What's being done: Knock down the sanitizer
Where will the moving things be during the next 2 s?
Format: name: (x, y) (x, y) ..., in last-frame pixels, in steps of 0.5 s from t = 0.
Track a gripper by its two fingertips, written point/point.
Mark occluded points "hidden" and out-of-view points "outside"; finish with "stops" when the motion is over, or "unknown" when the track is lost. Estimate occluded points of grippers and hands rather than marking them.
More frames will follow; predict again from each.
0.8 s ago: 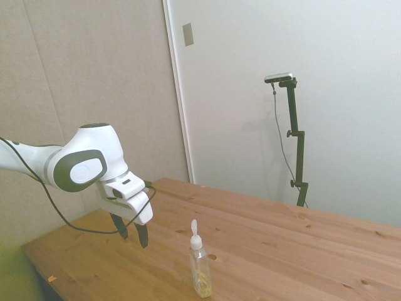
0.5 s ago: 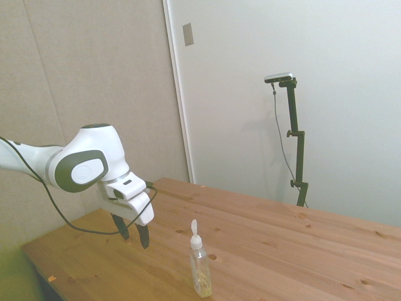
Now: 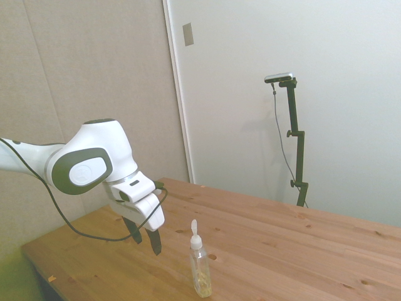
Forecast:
clear sanitizer pump bottle: (200, 265) (202, 264) (203, 264) (204, 263) (232, 265)
robot gripper: (139, 244)/(158, 255) (156, 249)/(170, 256) (173, 253)/(182, 258) (190, 258)/(194, 259) (224, 254)/(227, 255)

